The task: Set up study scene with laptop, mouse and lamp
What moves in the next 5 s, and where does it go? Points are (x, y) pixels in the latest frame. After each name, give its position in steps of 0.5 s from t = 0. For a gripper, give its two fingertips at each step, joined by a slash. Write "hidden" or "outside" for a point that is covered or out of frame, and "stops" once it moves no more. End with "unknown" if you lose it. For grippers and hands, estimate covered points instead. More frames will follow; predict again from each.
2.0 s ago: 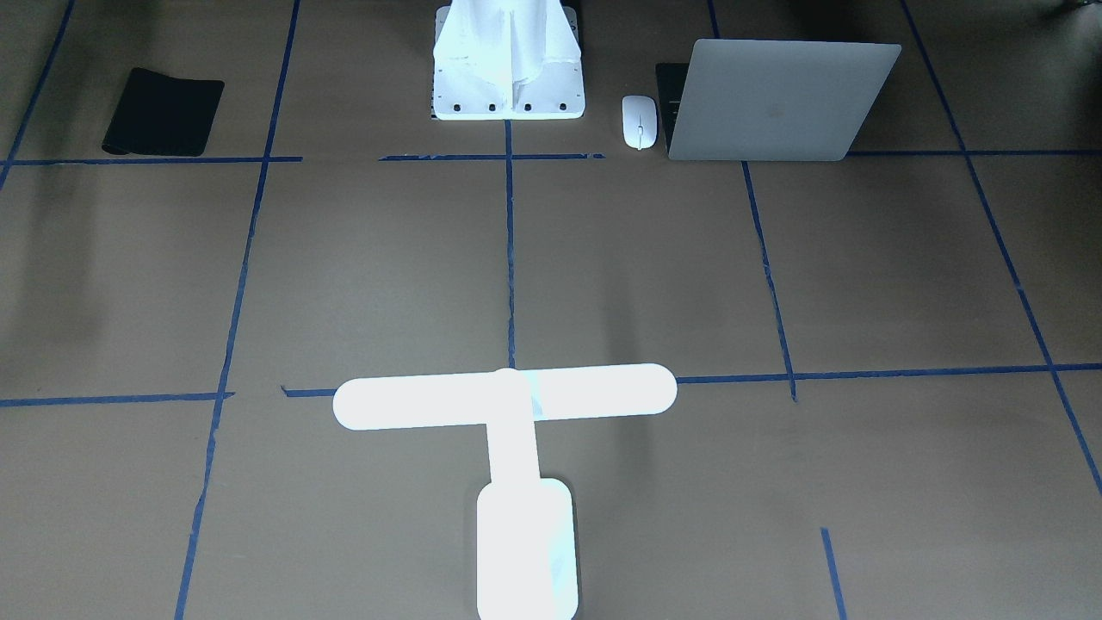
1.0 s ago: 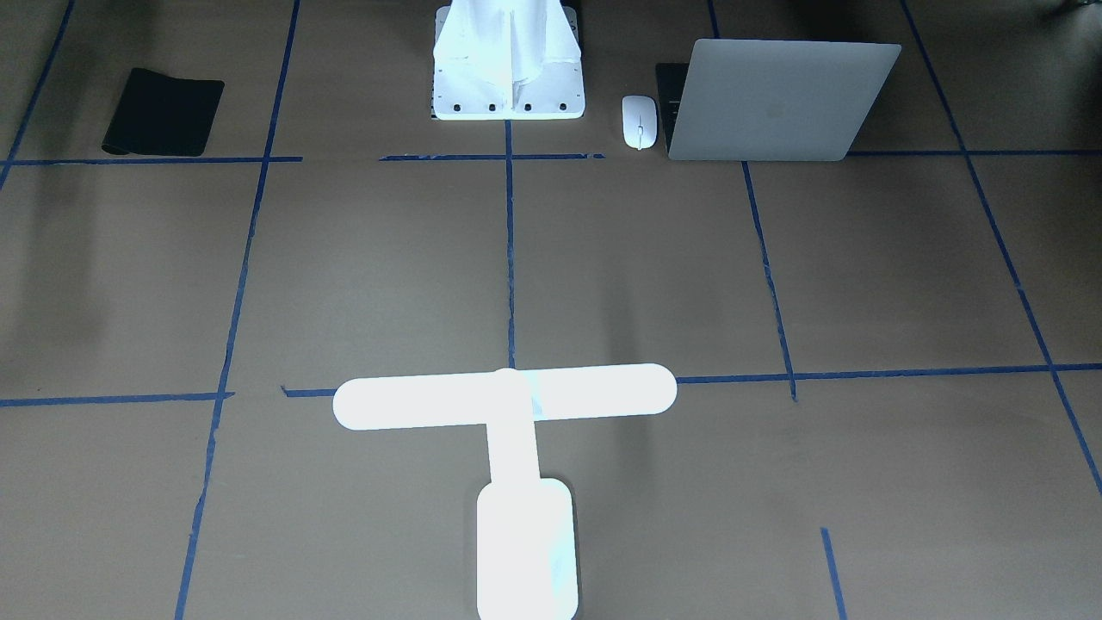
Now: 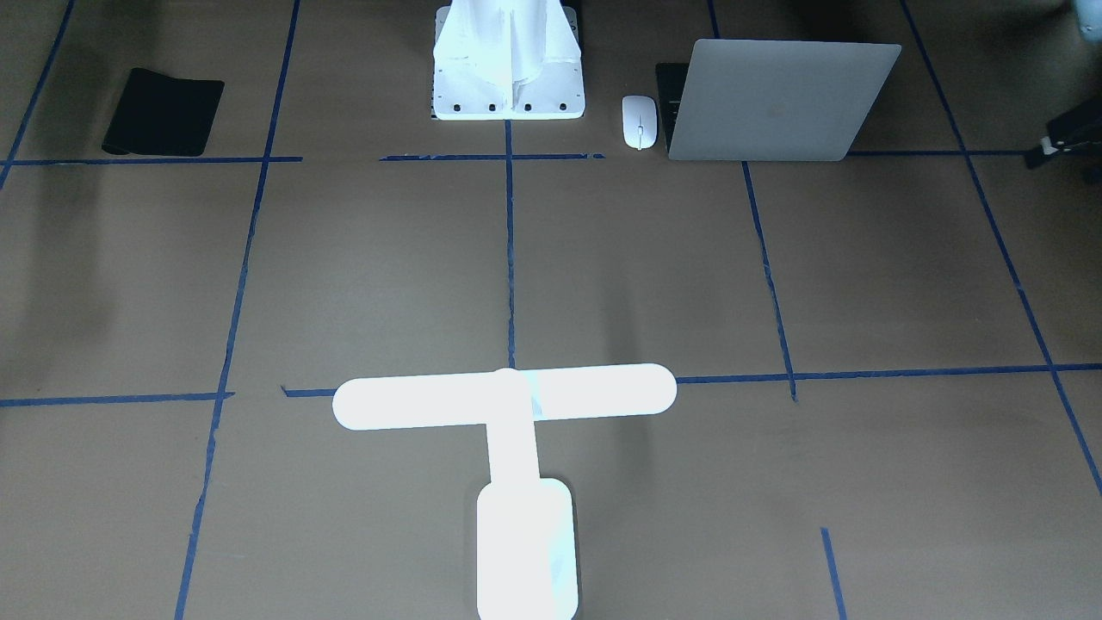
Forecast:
silver laptop: (773, 100) (773, 100) (773, 100) (773, 100) (773, 100) (773, 100) (773, 100) (773, 100) (773, 100) (789, 103) (805, 107)
robot's left gripper: (1087, 180)/(1032, 165) (956, 105)/(905, 112) (882, 33)/(843, 62) (826, 35)/(792, 70) (825, 39)/(807, 83) (808, 37)/(797, 82) (807, 26)/(797, 71) (805, 28)/(795, 72) (803, 40)/(796, 80) (791, 61)/(790, 69) (828, 67)/(829, 70)

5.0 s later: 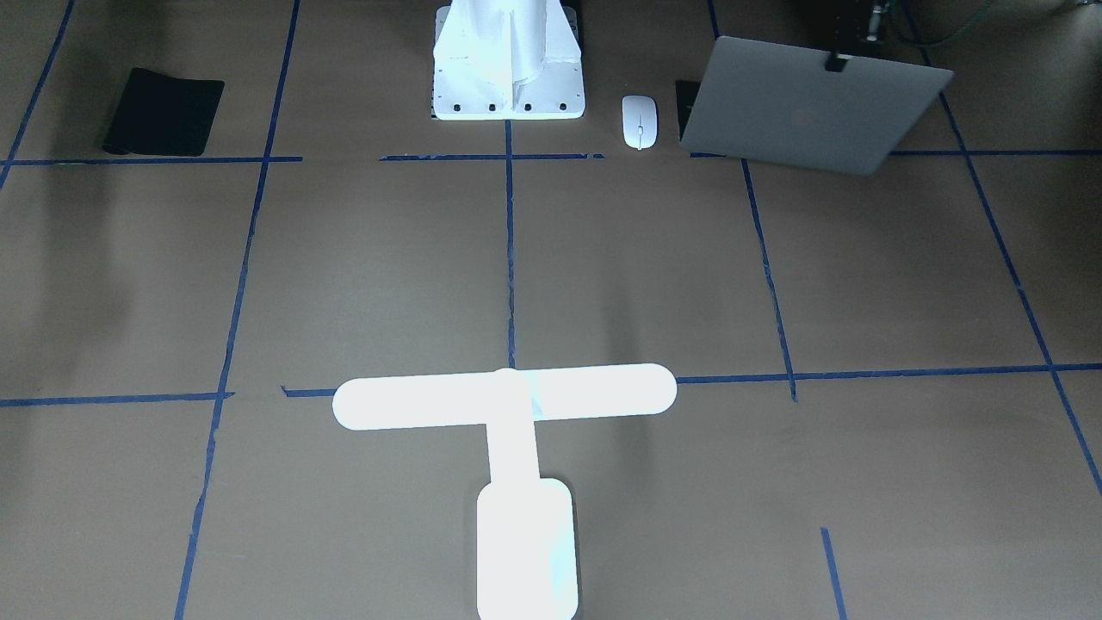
silver laptop: (806, 107) (805, 198) (704, 297) (639, 307) (575, 317) stops
robot's left gripper: (833, 69)/(833, 72) (847, 159)/(847, 161) (724, 257)/(724, 260) (593, 257)/(593, 259) (579, 288)/(580, 290) (581, 298)/(582, 302) (575, 254)/(582, 297) (623, 219)/(619, 261) (643, 220)/(633, 262) (646, 222)/(637, 264) (651, 226)/(643, 268)
robot's right gripper: outside outside outside outside outside outside (23, 232)/outside (126, 217)/(70, 221) (141, 158)/(89, 155) (141, 137)/(91, 133) (124, 134)/(105, 132)

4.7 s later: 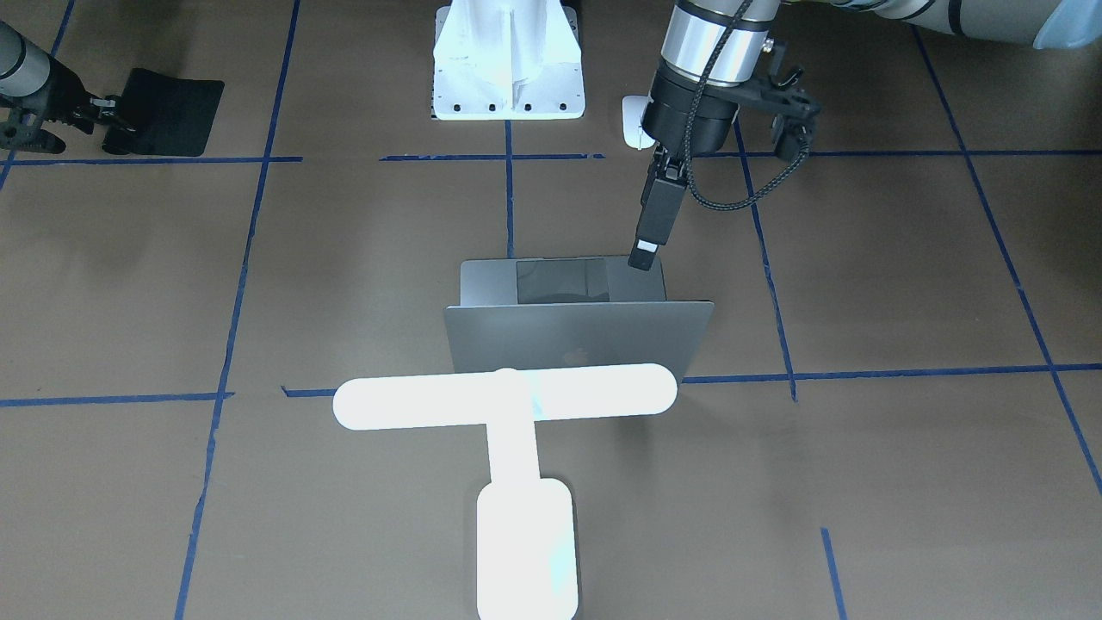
black mouse pad: (164, 114) (169, 121) (175, 128) (195, 153) (245, 217) (316, 292) (367, 348) (366, 361) (365, 374) (365, 381) (365, 384)
robot's left gripper: (648, 224)/(639, 266) (655, 227)/(647, 270) (658, 228)/(651, 271) (661, 228)/(654, 270) (662, 228)/(656, 271) (666, 228)/(660, 271) (670, 229)/(665, 272) (670, 228)/(665, 271) stops
robot's right gripper: (137, 134)/(93, 130) (116, 135)/(110, 134) (117, 135)/(116, 135) (152, 161)/(151, 161) (245, 217)/(244, 217) (344, 283)/(343, 283) (297, 390)/(296, 390) (244, 418)/(243, 418) (296, 412)/(295, 412) (399, 366)/(398, 367) (353, 400)/(352, 400)

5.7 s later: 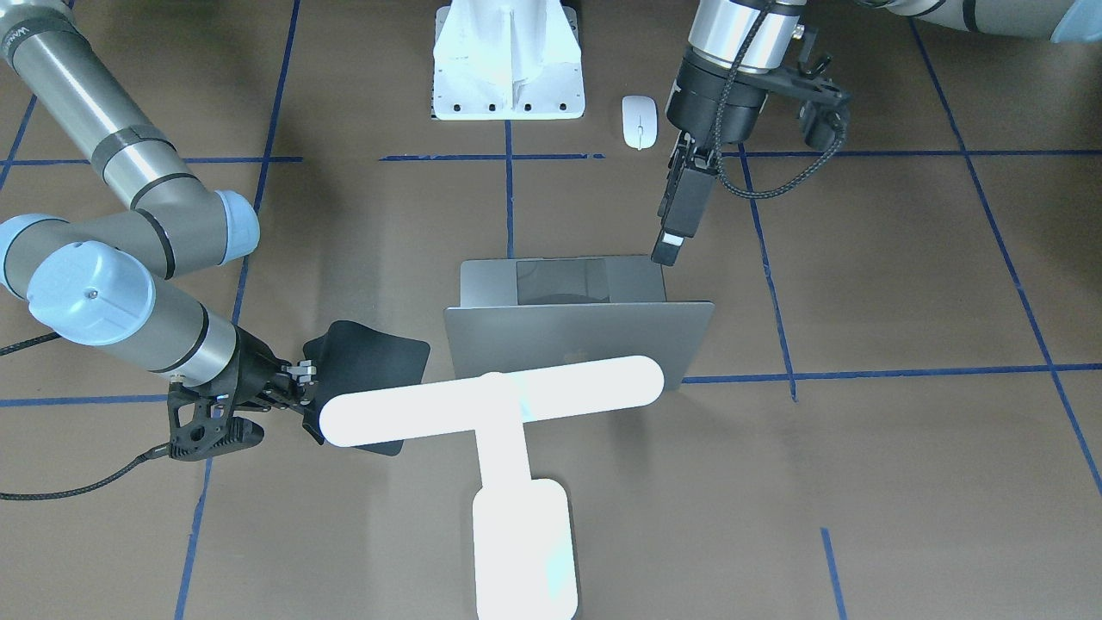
white computer mouse: (639, 122) (639, 122) (639, 122) (639, 122) (639, 122) (639, 122) (639, 122) (639, 122) (630, 120) (601, 114) (502, 157)
robot's left gripper: (666, 220)/(662, 261) (666, 218)/(662, 259) (674, 215)/(670, 256) (673, 147)/(645, 176) (677, 97)/(628, 108) (674, 94)/(622, 97) (672, 106)/(621, 103) (659, 121)/(611, 117) (648, 121)/(616, 117) (619, 113)/(585, 108) (531, 135)/(495, 123)
robot's right gripper: (310, 407)/(309, 407) (316, 418)/(285, 423) (310, 432)/(242, 438) (167, 426)/(100, 426) (96, 400)/(32, 399) (83, 375)/(20, 374) (77, 353)/(15, 354) (82, 349)/(19, 351) (83, 347)/(21, 348) (84, 339)/(21, 342) (84, 334)/(21, 337)

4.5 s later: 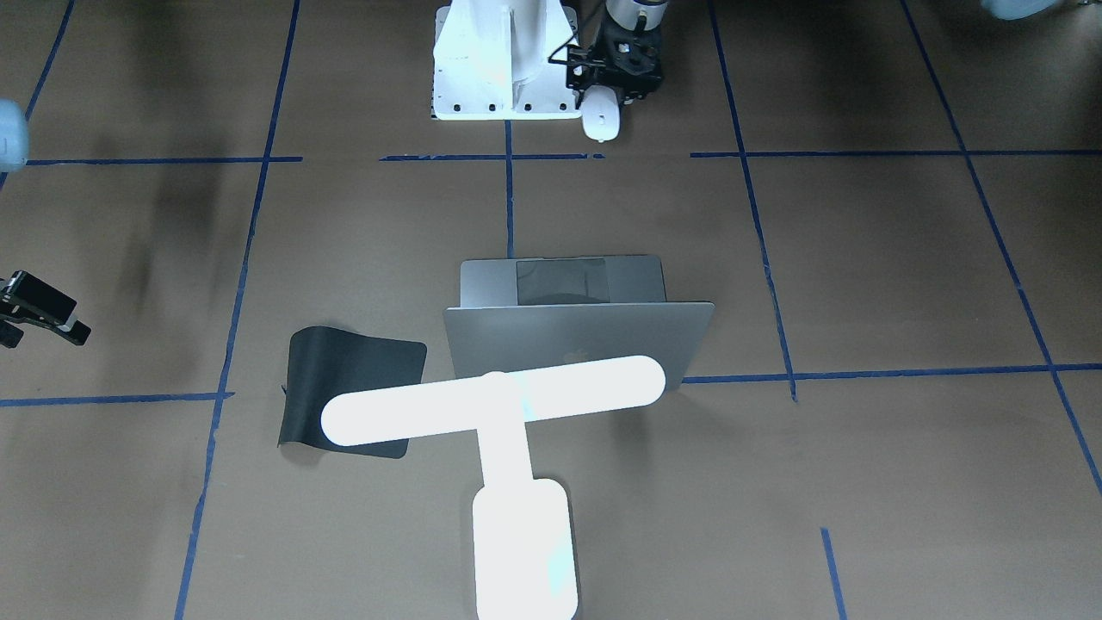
white computer mouse: (599, 114) (496, 160) (415, 213) (377, 281) (339, 349) (331, 378) (340, 385) stops
robot's left gripper: (615, 113)/(581, 108) (527, 138)/(490, 126) (414, 224)/(376, 208) (347, 312)/(305, 298) (348, 362)/(304, 351) (369, 376)/(305, 362) (362, 367)/(293, 353) (363, 321)/(291, 308) (473, 240)/(406, 226) (603, 177)/(541, 160) (750, 153)/(688, 135)
robot's right gripper: (84, 339)/(21, 341) (84, 333)/(21, 337) (84, 327)/(21, 332) (85, 325)/(23, 329) (97, 323)/(35, 327) (102, 321)/(40, 326) (104, 320)/(41, 325) (104, 319)/(42, 324) (98, 318)/(36, 322) (80, 312)/(18, 315) (15, 301)/outside

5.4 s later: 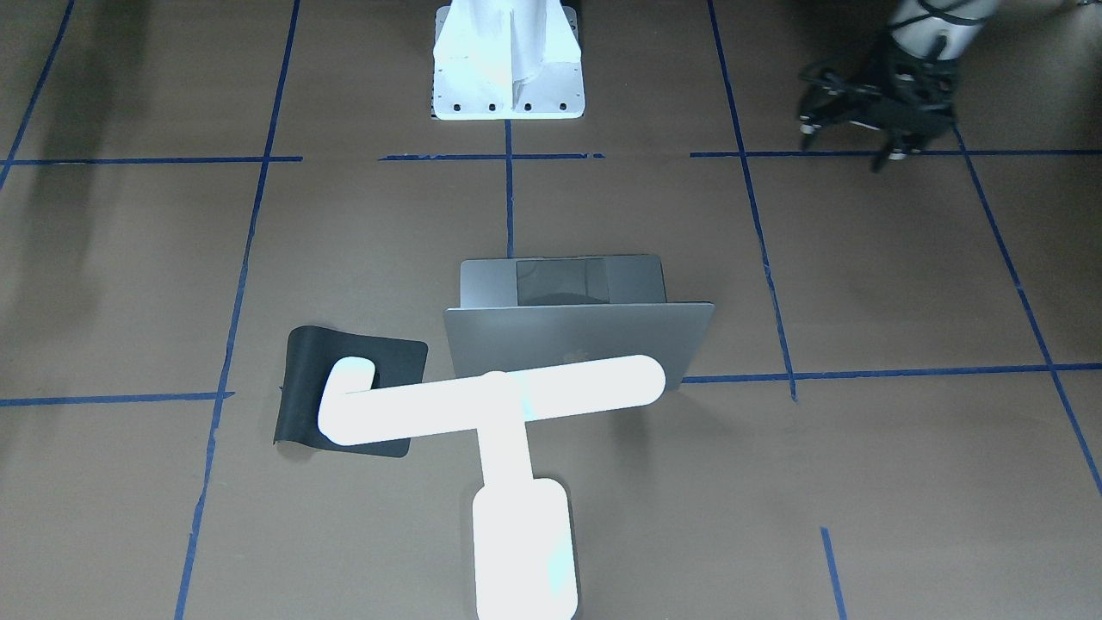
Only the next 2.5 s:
robot's left gripper: (872, 170)/(807, 150) (1073, 224)/(1005, 200) outside stops

